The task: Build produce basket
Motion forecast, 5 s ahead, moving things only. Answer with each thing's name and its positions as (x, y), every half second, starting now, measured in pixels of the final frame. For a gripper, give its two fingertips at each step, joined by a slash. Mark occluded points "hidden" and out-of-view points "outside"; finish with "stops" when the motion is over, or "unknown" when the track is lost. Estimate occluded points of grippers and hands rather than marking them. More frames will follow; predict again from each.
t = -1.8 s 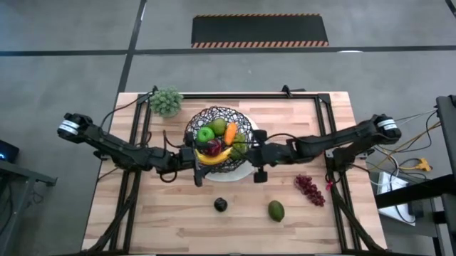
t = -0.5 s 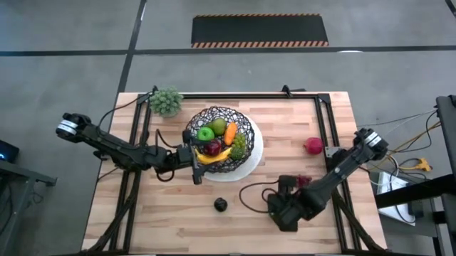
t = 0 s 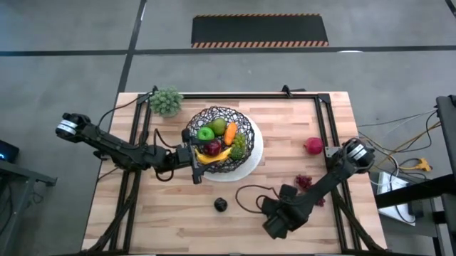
green avocado: hidden hidden hidden hidden (239, 149) (237, 128) stops
robot's left gripper: (215, 141)/(219, 158) (214, 141)/(219, 158) (214, 141)/(219, 158) (205, 132)/(211, 150) (200, 132)/(205, 150) (198, 131)/(203, 148) (199, 131)/(204, 149) (201, 142)/(205, 156) (207, 142)/(210, 155) stops
robot's right gripper: (276, 220)/(281, 202) (271, 214)/(284, 201) (271, 213)/(283, 203) (261, 198)/(268, 189) (237, 152)/(243, 142) (237, 130)/(242, 120) (237, 129)/(242, 117) (241, 143)/(245, 130) (246, 152)/(250, 140) stops

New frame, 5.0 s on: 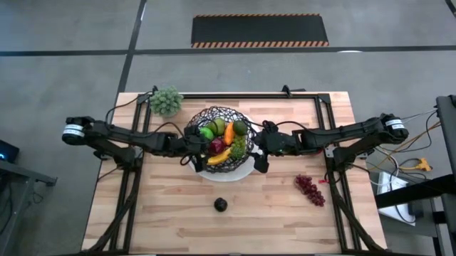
robot's left gripper: (210, 141)/(213, 154) (208, 139)/(213, 154) (212, 140)/(217, 155) (215, 137)/(218, 149) (209, 140)/(212, 152) (209, 144)/(209, 149) (212, 146)/(212, 146) (214, 146)/(214, 146) (219, 143)/(219, 143) (214, 144)/(214, 144) (221, 141)/(221, 141)
robot's right gripper: (246, 152)/(250, 140) (246, 152)/(250, 139) (247, 152)/(250, 140) (247, 152)/(250, 140) (235, 146)/(237, 137) (233, 135)/(233, 135) (240, 135)/(240, 135) (265, 134)/(265, 134) (257, 142)/(257, 142) stops

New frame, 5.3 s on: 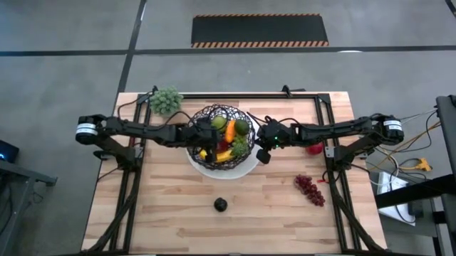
dark red apple: (219, 145) (220, 145) (220, 144) (218, 141) (217, 138) stops
robot's left gripper: (223, 140)/(223, 140) (210, 142)/(210, 142) (218, 142)/(218, 142) (227, 142)/(227, 142) (224, 137)/(224, 137) (215, 134)/(215, 134) (206, 138)/(206, 139) stops
robot's right gripper: (253, 142)/(253, 142) (253, 142)/(253, 142) (253, 142)/(253, 142) (253, 142)/(253, 142) (254, 143)/(254, 143) (259, 141)/(259, 141) (293, 138)/(293, 138) (306, 151)/(310, 148) (307, 155)/(315, 143) (311, 157)/(313, 142) (306, 154)/(310, 139)

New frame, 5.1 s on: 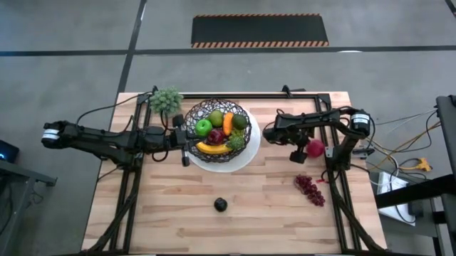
red pomegranate: (315, 148) (317, 150) (318, 150) (318, 150) (316, 148) (309, 139) (300, 130) (291, 126) (292, 121) (294, 122) (295, 125)
robot's right gripper: (308, 154)/(312, 139) (310, 156)/(316, 142) (303, 150)/(314, 138) (314, 153)/(316, 152) (317, 149)/(317, 149) (293, 137)/(293, 137) (297, 128)/(305, 124) (283, 126)/(295, 119) (280, 125)/(291, 117) (287, 120)/(300, 114) (288, 122)/(301, 117)

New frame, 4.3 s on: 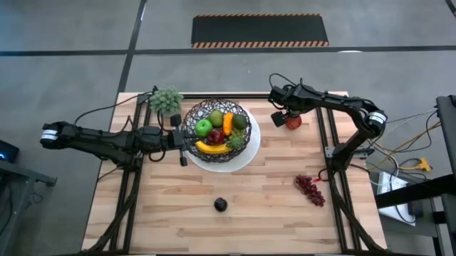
red pomegranate: (293, 121) (294, 124) (296, 126) (297, 128) (298, 128) (298, 128) (297, 129) (297, 129) (294, 127) (286, 120) (249, 102)
robot's right gripper: (285, 119)/(298, 113) (288, 122)/(301, 117) (288, 121)/(301, 117) (289, 122)/(303, 117) (293, 132)/(291, 118) (299, 131)/(293, 119) (300, 133)/(295, 121) (299, 138)/(293, 125) (297, 136)/(293, 124) (284, 127)/(288, 115) (250, 103)/(257, 91)

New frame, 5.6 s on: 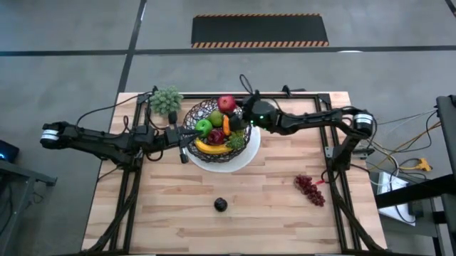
robot's left gripper: (203, 131)/(203, 131) (203, 131)/(203, 131) (203, 132)/(203, 132) (203, 131)/(203, 131) (203, 131)/(203, 132) (203, 132)/(203, 132) (208, 151)/(208, 151) (221, 175)/(221, 175) (226, 194)/(226, 194) (219, 206)/(219, 207) (220, 198)/(219, 214)
robot's right gripper: (224, 109)/(234, 101) (222, 113)/(232, 106) (223, 115)/(233, 107) (223, 115)/(233, 107) (222, 115)/(234, 108) (229, 118)/(241, 107) (241, 156)/(245, 140) (253, 164)/(253, 146) (263, 160)/(263, 141) stops

